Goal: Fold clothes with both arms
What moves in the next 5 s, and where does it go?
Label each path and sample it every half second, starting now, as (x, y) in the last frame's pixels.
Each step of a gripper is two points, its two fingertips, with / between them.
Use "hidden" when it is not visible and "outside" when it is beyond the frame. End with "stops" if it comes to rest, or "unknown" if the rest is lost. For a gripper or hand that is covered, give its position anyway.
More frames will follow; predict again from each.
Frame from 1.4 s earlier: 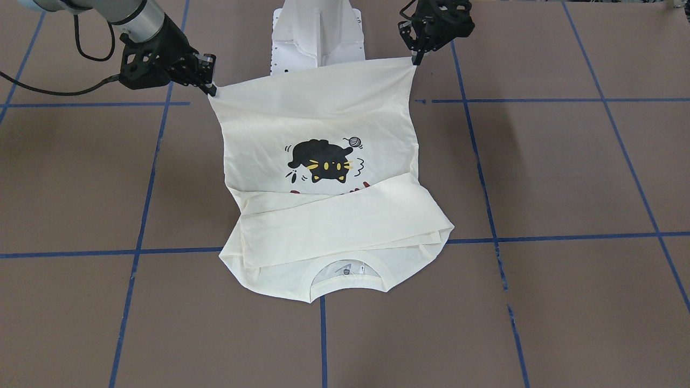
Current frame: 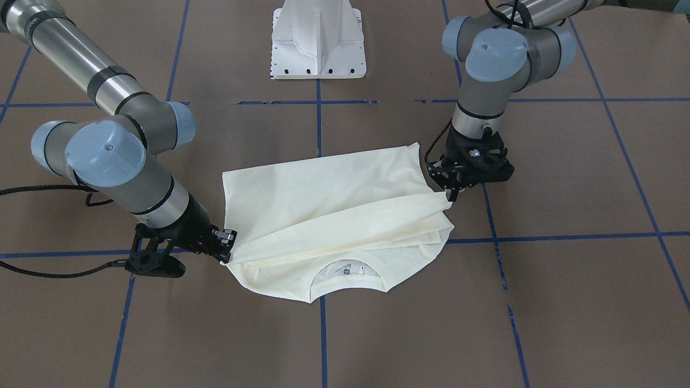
cream T-shirt with cat print: (333, 223) (332, 224) (332, 224) (332, 224) (332, 224) (332, 224) (332, 224) (332, 224) (332, 224) (321, 215) (295, 194)
robot's left gripper: (451, 207)/(450, 207) (459, 231)/(458, 231) (458, 235)/(458, 235) (456, 236)/(455, 236) (458, 238)/(449, 239) (482, 232)/(441, 236) (482, 213)/(438, 217) (481, 208)/(437, 213) stops
robot's right gripper: (227, 263)/(226, 263) (222, 275)/(221, 275) (221, 277)/(220, 277) (221, 278)/(220, 278) (237, 273)/(210, 271) (246, 233)/(209, 232) (232, 193)/(198, 194) (239, 181)/(210, 182) (236, 180)/(223, 181) (229, 177)/(227, 177) (202, 128)/(201, 128)

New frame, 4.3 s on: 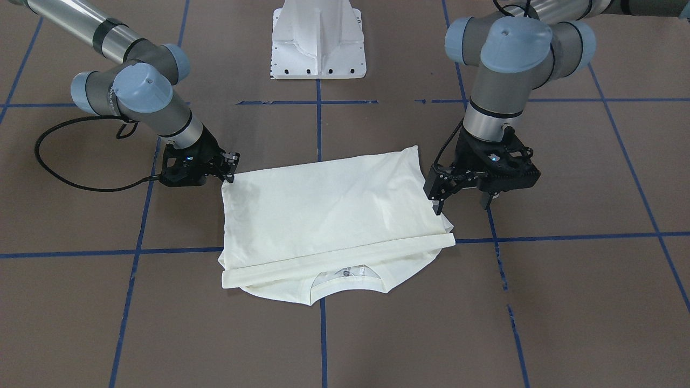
cream T-shirt with cat print: (332, 224) (306, 203) (280, 181) (267, 168) (259, 157) (253, 149) (253, 149) (253, 149) (253, 149) (262, 154) (271, 158)
robot's left gripper: (481, 208)/(438, 212) (480, 206)/(437, 211) (473, 202)/(430, 205) (457, 193)/(415, 195) (424, 171)/(386, 172) (380, 132)/(349, 134) (369, 121)/(345, 124) (367, 122)/(348, 124) (366, 123)/(350, 124) (357, 123)/(357, 123) (365, 135)/(364, 135)
robot's right gripper: (231, 180)/(228, 180) (216, 155)/(215, 156) (195, 93)/(194, 93) (193, 64)/(192, 64) (213, 68)/(194, 69) (206, 89)/(175, 92) (206, 95)/(176, 97) stops

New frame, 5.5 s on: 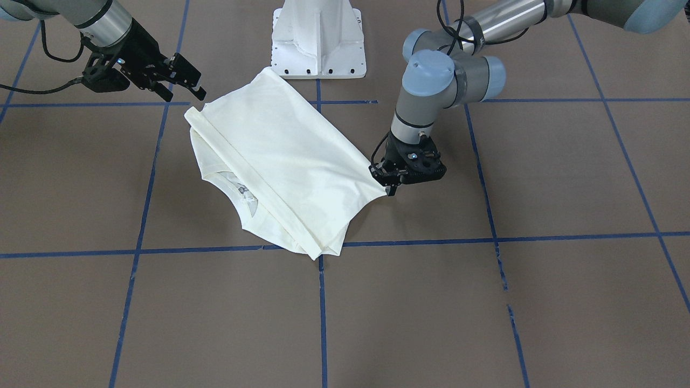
cream T-shirt with cat print: (281, 164) (294, 184) (308, 203) (321, 223) stops
robot's left gripper: (389, 192)/(389, 192) (400, 261)/(400, 261) (387, 298)/(386, 298) (390, 316)/(390, 316) (418, 319)/(391, 322) (459, 269)/(417, 268) (472, 219)/(433, 214) (477, 200)/(439, 193) (477, 200)/(440, 193) (474, 199)/(437, 193) (470, 198)/(434, 191)
robot's right gripper: (204, 98)/(173, 100) (202, 100)/(172, 101) (202, 102)/(172, 103) (203, 103)/(172, 104) (208, 112)/(177, 113) (230, 128)/(195, 128) (268, 138)/(230, 137) (290, 129)/(253, 130) (297, 134)/(262, 135) (292, 134)/(258, 135) (288, 136)/(254, 136)

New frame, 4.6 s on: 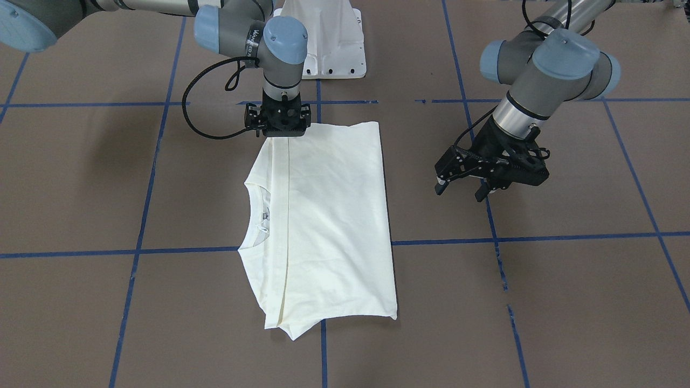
robot's left gripper: (474, 199)/(436, 192) (470, 198)/(433, 191) (467, 197)/(430, 189) (462, 194)/(425, 187) (458, 193)/(422, 186) (455, 191)/(419, 184) (409, 156)/(378, 157) (381, 124)/(353, 132) (385, 125)/(358, 134) (385, 125)/(361, 134) (381, 122)/(359, 130)
robot's right gripper: (292, 134)/(257, 135) (288, 136)/(254, 136) (285, 137)/(250, 137) (276, 140)/(241, 139) (251, 142)/(215, 139) (251, 137)/(213, 135) (277, 122)/(238, 126) (285, 114)/(246, 120) stops

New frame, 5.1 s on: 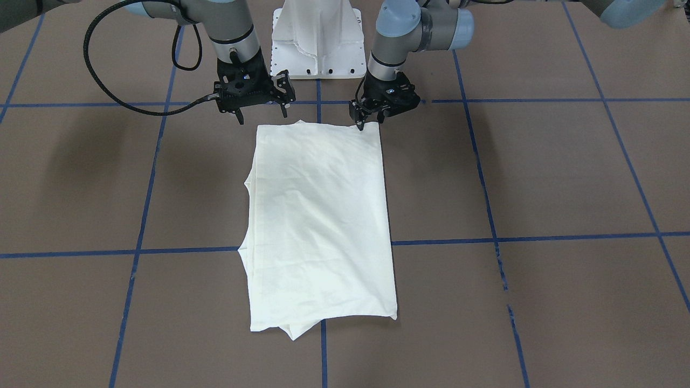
robot's left gripper: (379, 122)/(359, 129) (379, 124)/(362, 130) (381, 125)/(364, 131) (378, 126)/(364, 131) (372, 128)/(369, 129) (370, 124)/(369, 125) (367, 120)/(366, 121) stops
robot's right gripper: (284, 116)/(244, 123) (283, 116)/(244, 123) (282, 117)/(243, 123) (282, 117)/(242, 124) (280, 118)/(241, 124) (281, 118)/(242, 123) (289, 112)/(251, 111) (292, 116)/(257, 113) (292, 127)/(259, 124) (286, 131)/(253, 126) (280, 140)/(246, 134)

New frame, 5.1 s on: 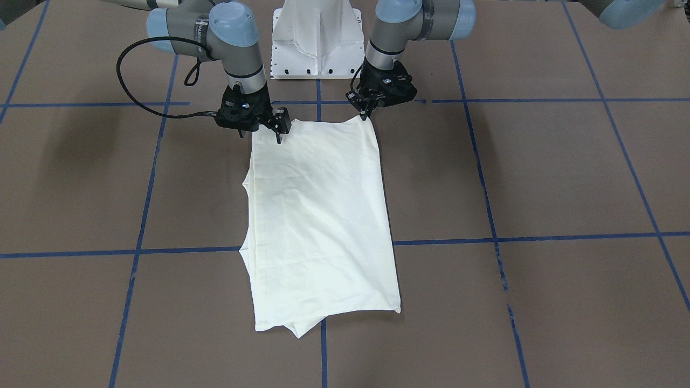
cream T-shirt with cat print: (319, 222) (319, 222) (319, 222) (319, 222) (319, 222) (319, 222) (319, 221) (319, 219) (319, 216) (321, 208) (322, 200)
robot's left gripper: (365, 119)/(363, 119) (365, 119)/(363, 120) (365, 119)/(364, 120) (365, 119)/(363, 120) (365, 119)/(363, 119) (366, 120)/(364, 120) (366, 120)/(364, 120) (366, 119)/(364, 119) (362, 98)/(360, 98) (356, 67)/(354, 67) (359, 70)/(357, 70)
robot's right gripper: (279, 142)/(245, 136) (278, 145)/(245, 140) (280, 145)/(247, 139) (281, 142)/(248, 137) (280, 143)/(248, 138) (276, 143)/(256, 140) (271, 143)/(267, 142) (273, 141)/(272, 140) (274, 124)/(272, 124) (273, 94)/(272, 93) (273, 111)/(271, 110)

